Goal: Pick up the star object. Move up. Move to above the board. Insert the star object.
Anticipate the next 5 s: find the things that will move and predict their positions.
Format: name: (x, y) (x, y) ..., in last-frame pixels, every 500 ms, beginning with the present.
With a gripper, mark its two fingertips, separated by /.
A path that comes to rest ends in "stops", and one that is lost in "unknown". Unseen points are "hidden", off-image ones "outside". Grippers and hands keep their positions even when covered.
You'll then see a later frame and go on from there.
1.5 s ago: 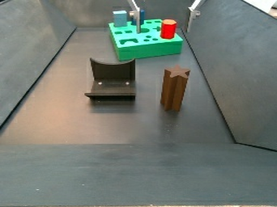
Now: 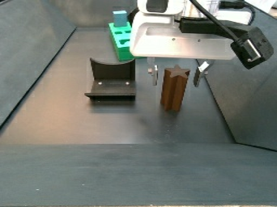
brown star peg: (174, 88) (173, 88) (174, 88) (174, 81) (173, 59) (168, 31) (165, 8) (164, 1) hidden hidden hidden
gripper: (157, 84)/(192, 85) (166, 84)/(182, 85) (167, 84)/(183, 84) (167, 76)/(184, 77) (165, 54)/(183, 55) (160, 23)/(180, 25) outside outside outside outside outside

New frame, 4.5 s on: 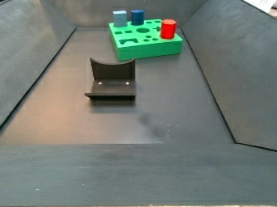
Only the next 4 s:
brown star peg: hidden hidden hidden (158, 2) (159, 5) (161, 11) (162, 15) stops
gripper: outside outside outside outside outside (158, 2)/(167, 4) (158, 8)/(166, 10) stops

